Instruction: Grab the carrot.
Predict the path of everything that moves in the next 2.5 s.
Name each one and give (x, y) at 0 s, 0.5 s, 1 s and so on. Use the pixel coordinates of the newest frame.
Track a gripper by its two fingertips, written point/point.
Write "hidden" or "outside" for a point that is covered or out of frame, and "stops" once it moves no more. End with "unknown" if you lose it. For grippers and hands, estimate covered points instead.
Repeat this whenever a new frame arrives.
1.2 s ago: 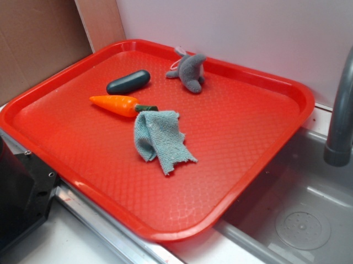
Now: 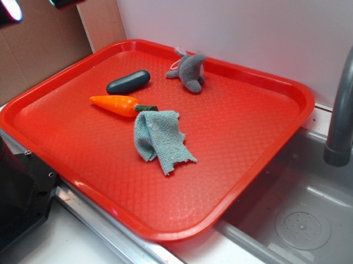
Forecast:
orange toy carrot: (121, 106) (121, 106) (121, 106) (123, 105) (129, 103) (119, 82)
robot's right gripper: (21, 24)/(72, 7) (63, 66)/(102, 41) (95, 103)/(125, 78) (114, 121)/(143, 99) (121, 118)/(144, 103) (102, 92)/(132, 77)

